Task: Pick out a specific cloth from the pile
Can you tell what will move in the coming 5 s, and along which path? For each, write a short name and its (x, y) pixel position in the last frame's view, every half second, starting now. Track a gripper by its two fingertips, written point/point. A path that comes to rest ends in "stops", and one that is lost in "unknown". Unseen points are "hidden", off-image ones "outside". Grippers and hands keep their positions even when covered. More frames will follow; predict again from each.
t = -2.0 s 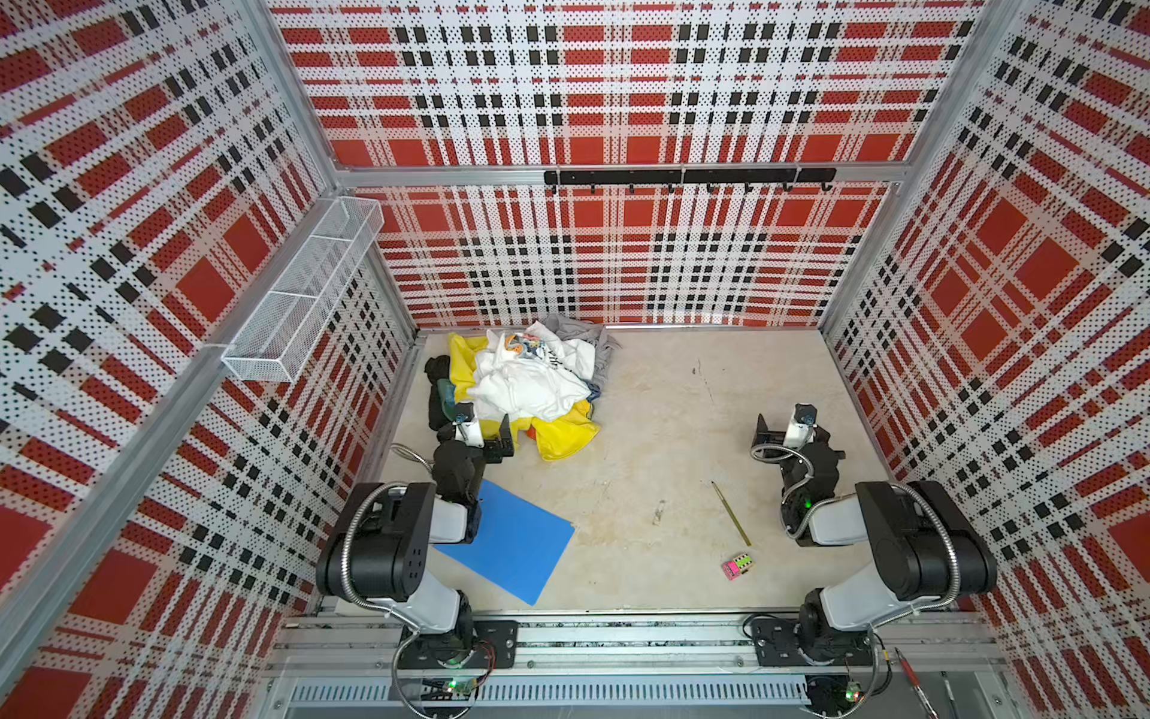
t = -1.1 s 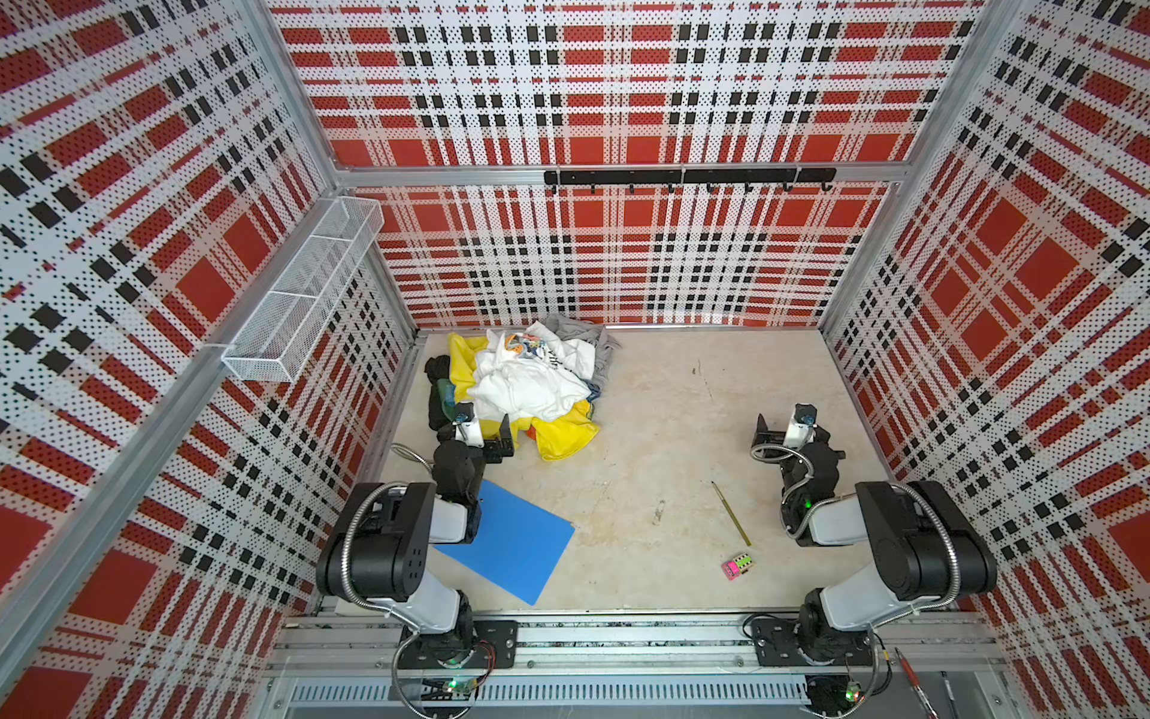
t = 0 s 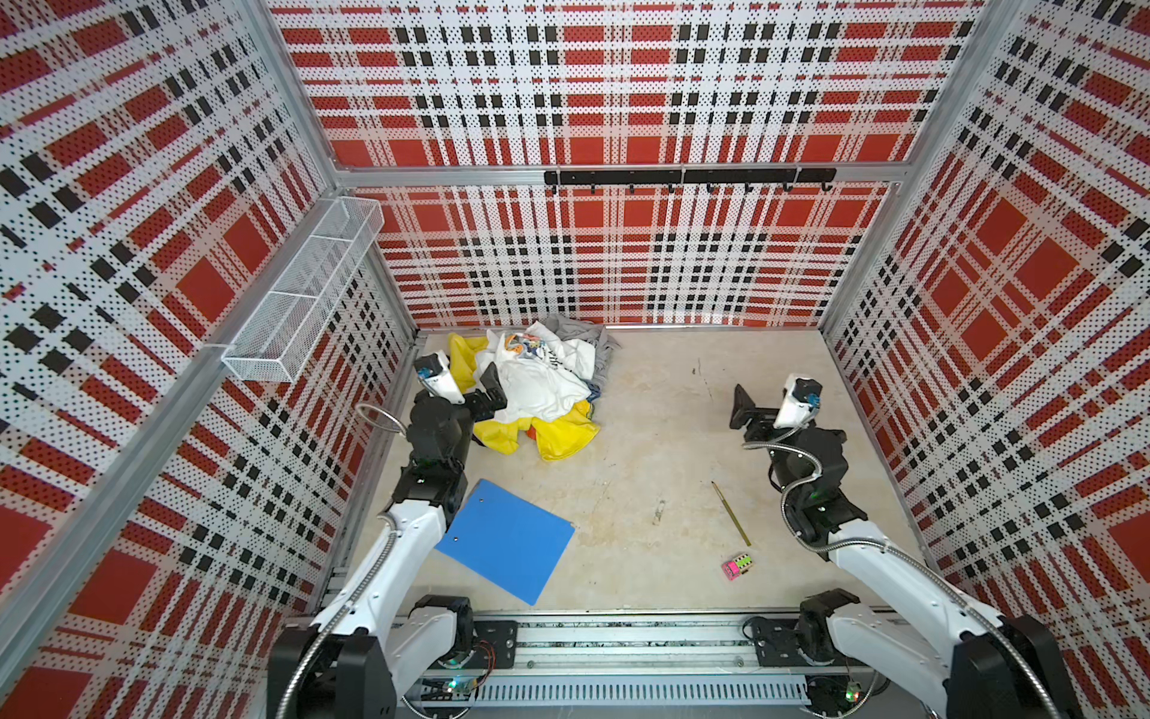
left gripper: (437, 367)/(492, 361) (431, 390)/(460, 422) (426, 392)/(451, 422) (427, 391)/(451, 423) (428, 390)/(451, 424) (430, 394)/(447, 422) (431, 403)/(437, 412) (421, 397)/(426, 404) (423, 387)/(429, 394) (422, 350)/(427, 356) (408, 330)/(414, 335)
right gripper: (739, 383)/(796, 394) (632, 422)/(679, 428) (629, 430)/(674, 431) (635, 429)/(681, 432) stops

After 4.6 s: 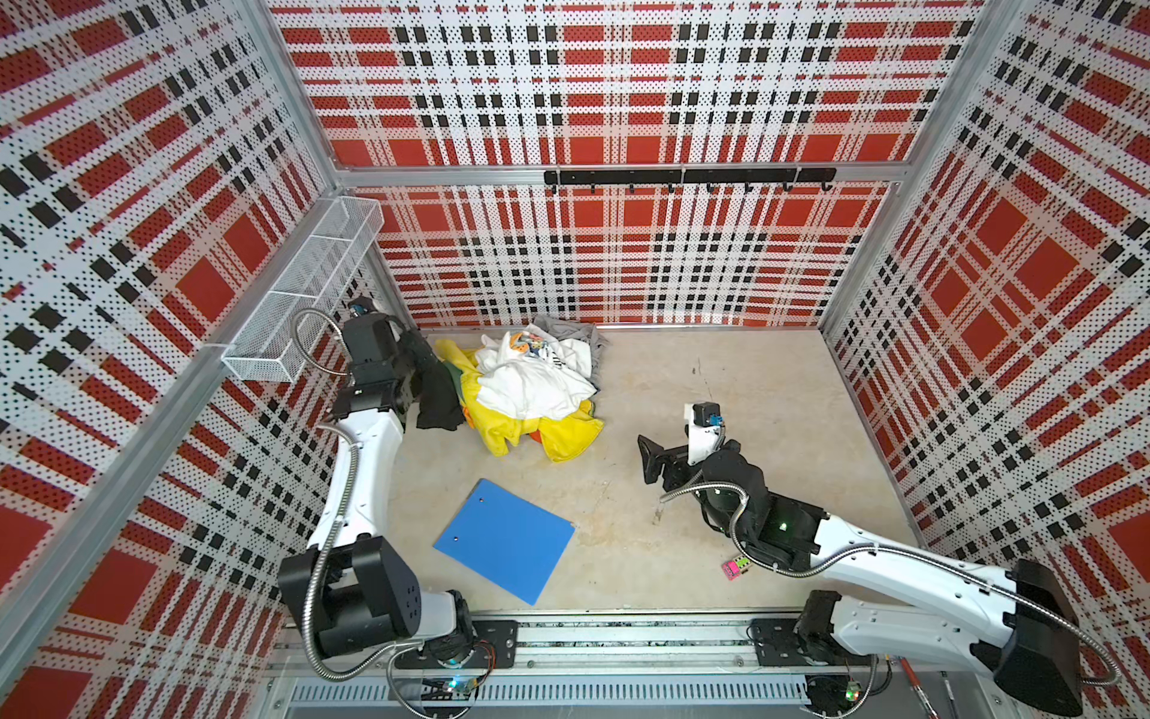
black cloth: (433, 383) (432, 374) (432, 364) (430, 356) (424, 338) (417, 328) (404, 312) (384, 296) (368, 294) (373, 289) (389, 269)
left gripper: (413, 338)/(419, 343) (406, 327)/(413, 333) (399, 316)/(406, 322) (395, 305)/(402, 311) (382, 277)/(389, 283) (361, 255)/(368, 259) (333, 223)/(341, 226) (301, 173)/(309, 173) (281, 132)/(290, 132) (283, 114)/(292, 114) (295, 96)/(304, 96)

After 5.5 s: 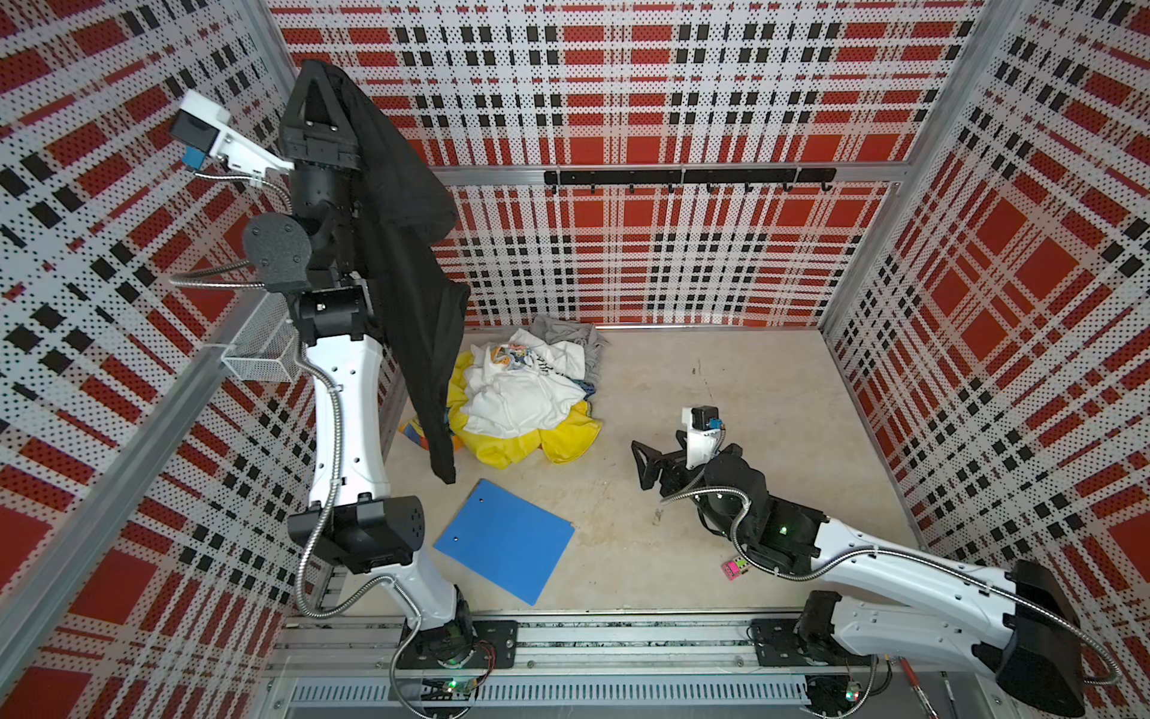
black cloth: (401, 255) (478, 251) (548, 264) (594, 281) (601, 290) (601, 305) (636, 334) (695, 353) (725, 363) (726, 387) (732, 394)
left gripper: (313, 65)/(322, 65) (422, 64)/(431, 65) (529, 68)/(538, 70) (606, 109)/(614, 112) (623, 124)/(630, 128) (596, 145)/(603, 149) (565, 221)/(572, 225) (634, 319)/(639, 325) (687, 370)/(689, 382) (672, 416)/(666, 442) (621, 427)/(600, 453)
right gripper: (632, 440)/(677, 431) (645, 440)/(691, 435) (665, 435)/(712, 437) (657, 403)/(696, 398) (631, 353)/(658, 345) (633, 331)/(646, 326) (685, 315)/(690, 310) (728, 290)/(734, 287) (746, 292)/(751, 291) (759, 319)/(764, 317) (782, 339)/(788, 336)

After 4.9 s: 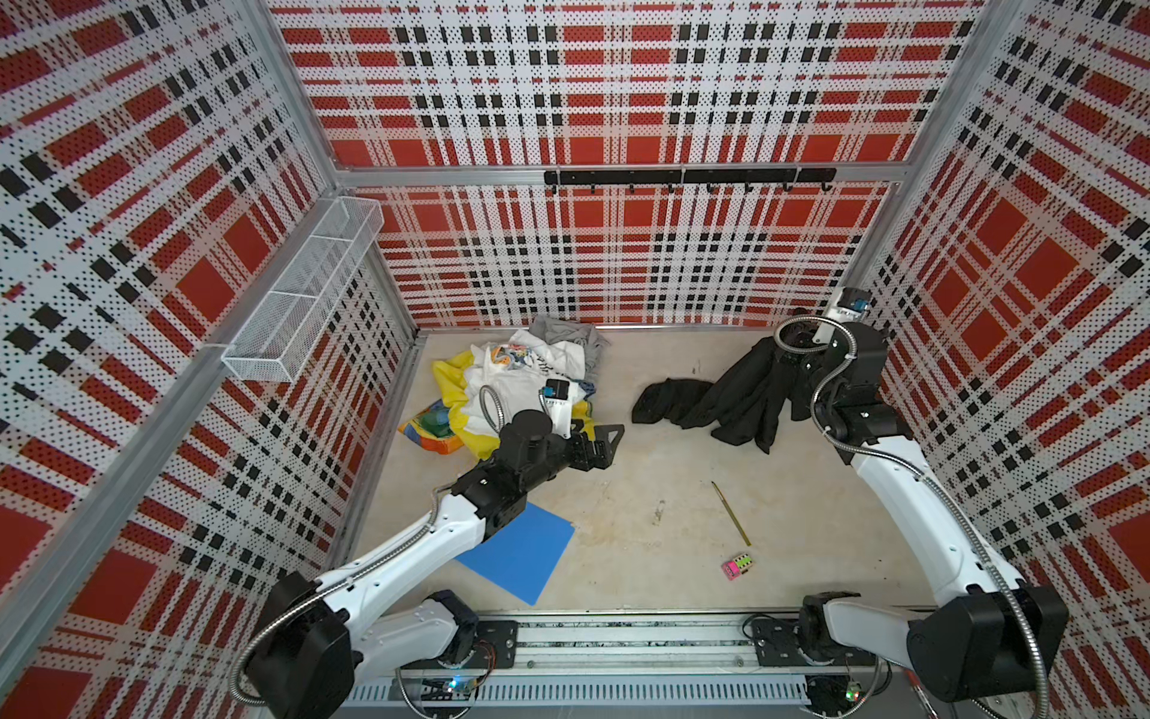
black cloth: (733, 395) (730, 388) (708, 408) stops
left gripper: (624, 426)/(607, 460) (613, 431)/(573, 424) (613, 433)/(575, 426) (612, 433)/(575, 427) (609, 442)/(571, 433) (601, 439)/(563, 432) (593, 435)/(554, 430) (591, 435)/(553, 430) (545, 413)/(500, 412) (511, 415)/(456, 418) (506, 421)/(447, 426)
right gripper: (791, 343)/(796, 340) (749, 322)/(755, 320) (732, 389)/(738, 386) (715, 400)/(721, 396) (704, 421)/(710, 415) (701, 419)/(718, 402) (706, 427)/(725, 399) (721, 430)/(746, 399) (746, 443)/(783, 429) (771, 423)/(818, 432) (775, 423)/(832, 437)

